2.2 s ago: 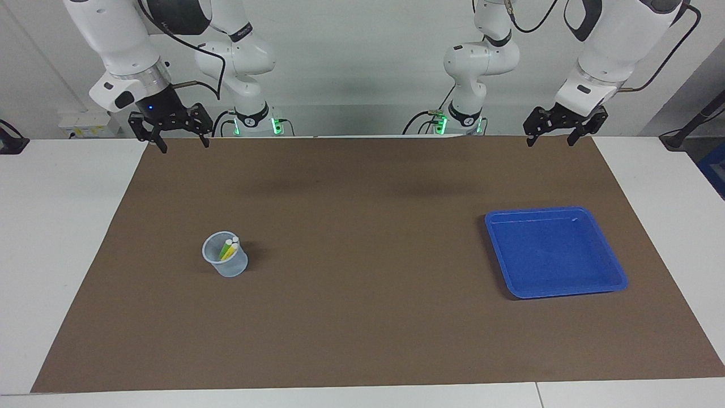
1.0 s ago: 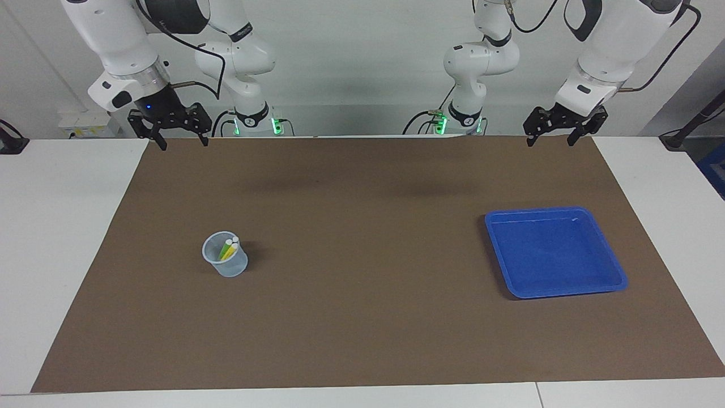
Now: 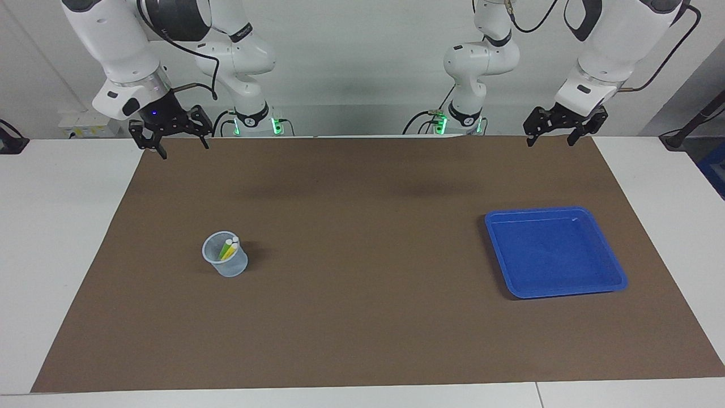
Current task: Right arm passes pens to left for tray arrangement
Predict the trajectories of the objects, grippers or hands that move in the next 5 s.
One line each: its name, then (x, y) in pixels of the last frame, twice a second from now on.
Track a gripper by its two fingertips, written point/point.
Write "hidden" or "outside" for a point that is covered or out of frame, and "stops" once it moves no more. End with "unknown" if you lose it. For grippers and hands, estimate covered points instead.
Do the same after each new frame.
robot's right gripper: (167, 157)/(206, 147) (181, 185)/(218, 169) (199, 219)/(226, 195) (214, 233)/(234, 208) (217, 238)/(231, 218) (225, 243)/(236, 226) (224, 246)/(236, 228) (221, 241)/(238, 227) (229, 233)/(252, 226) (223, 233)/(247, 229) (225, 236)/(248, 232)

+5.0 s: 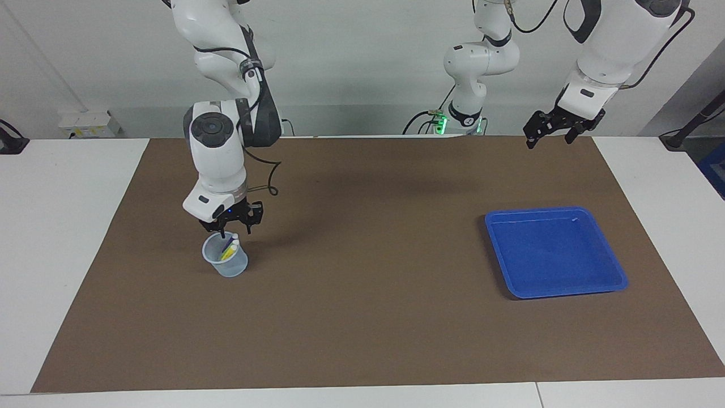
purple pen: (225, 248) (225, 248) (225, 248) (225, 248) (225, 248) (225, 248) (218, 248) (213, 238) (218, 215) (226, 188) (279, 174)
robot's left gripper: (532, 145)/(567, 140) (525, 144)/(559, 137) (518, 142)/(552, 136) (511, 142)/(546, 136) (512, 148)/(544, 143) (510, 148)/(540, 142) (506, 147)/(537, 142) (500, 140)/(525, 137) (502, 134)/(516, 129) (483, 145)/(483, 130) (467, 154)/(463, 136)
robot's right gripper: (225, 236)/(248, 232) (224, 236)/(243, 233) (225, 237)/(240, 234) (227, 236)/(237, 235) (226, 237)/(234, 235) (224, 237)/(231, 236) (214, 238)/(221, 236) (204, 225)/(211, 224) (199, 196)/(207, 195) (210, 167)/(218, 165) (260, 156)/(267, 155)

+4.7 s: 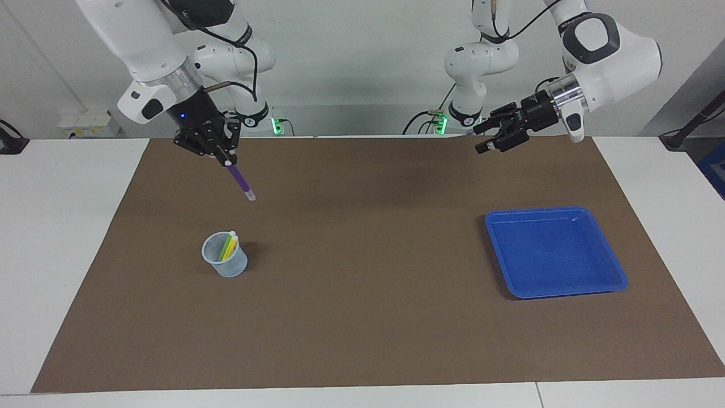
purple pen: (240, 180) (300, 171) (354, 168) (382, 166) (390, 165) (391, 166) (392, 167) (398, 166) (417, 169) (443, 176) (498, 210)
robot's left gripper: (479, 150)/(477, 133) (461, 158)/(456, 140) (444, 172)/(437, 154) (412, 175)/(407, 158) (404, 173)/(401, 160) (394, 172)/(393, 165) (393, 173)/(393, 169) (397, 170)/(397, 167) (420, 173)/(423, 172) (453, 183)/(458, 183) (504, 216)/(509, 217)
robot's right gripper: (223, 164)/(231, 162) (289, 152)/(296, 151) (343, 150)/(349, 150) (376, 147)/(382, 148) (379, 146)/(384, 147) (380, 147)/(385, 148) (382, 145)/(388, 146) (375, 146)/(390, 149) (336, 154)/(367, 157) (261, 179)/(298, 176) (235, 202)/(274, 196)

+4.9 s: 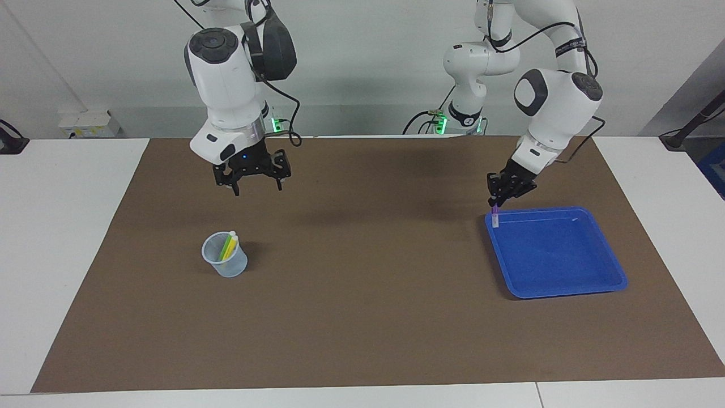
purple pen: (495, 206) (511, 225) (519, 240) (521, 249) (518, 249) stops
robot's left gripper: (496, 209)/(501, 209) (515, 238)/(521, 238) (521, 251)/(526, 251) (518, 251)/(524, 251) (513, 252)/(519, 252) (513, 252)/(518, 252) (510, 252)/(521, 251) (504, 250)/(531, 249) (515, 255)/(543, 253) (529, 258)/(558, 256) (514, 241)/(536, 233)
robot's right gripper: (238, 195)/(277, 190) (227, 231)/(261, 220) (226, 239)/(252, 228) (227, 240)/(246, 232) (226, 241)/(242, 234) (228, 241)/(243, 234) (229, 242)/(242, 236) stops

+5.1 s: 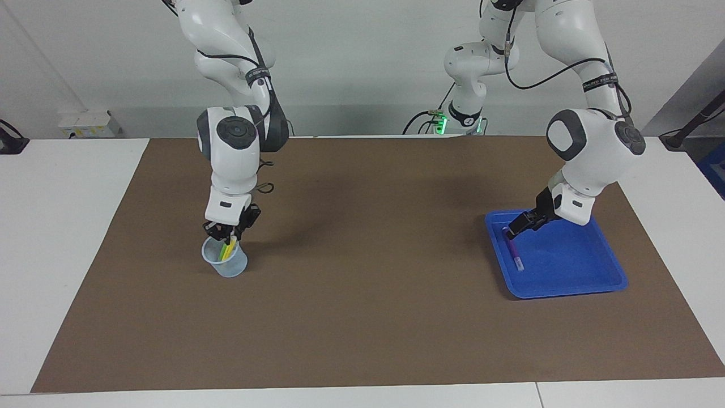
robot's left gripper: (512, 239)/(534, 231) (499, 232)/(517, 219) (487, 228)/(502, 212) (483, 226)/(497, 211) (478, 225)/(493, 210) (478, 225)/(493, 210) (478, 225)/(493, 210) (472, 225)/(488, 209) (471, 224)/(485, 208) stops

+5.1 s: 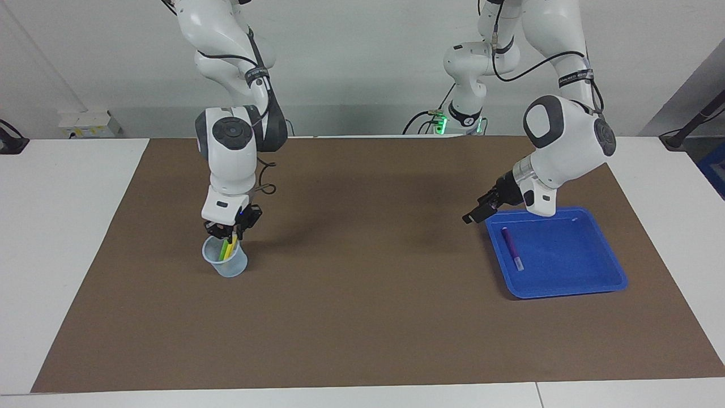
yellow pen: (229, 249) (221, 248) (217, 240) (217, 215) (244, 196) (317, 193) (370, 196) (387, 193) stops
robot's left gripper: (466, 221)/(480, 205) (464, 219)/(477, 202) (454, 211)/(462, 191) (446, 207)/(449, 182) (439, 199)/(438, 171) (433, 201)/(427, 172) (424, 207)/(416, 177) (403, 211)/(396, 183) (390, 208)/(387, 184) (385, 204)/(384, 185) (394, 202)/(392, 186)
robot's right gripper: (230, 241)/(238, 238) (217, 242)/(223, 239) (210, 229)/(217, 227) (204, 201)/(212, 198) (231, 181)/(239, 178) (309, 175)/(316, 173) (354, 180)/(361, 179) (375, 175)/(381, 175) stops

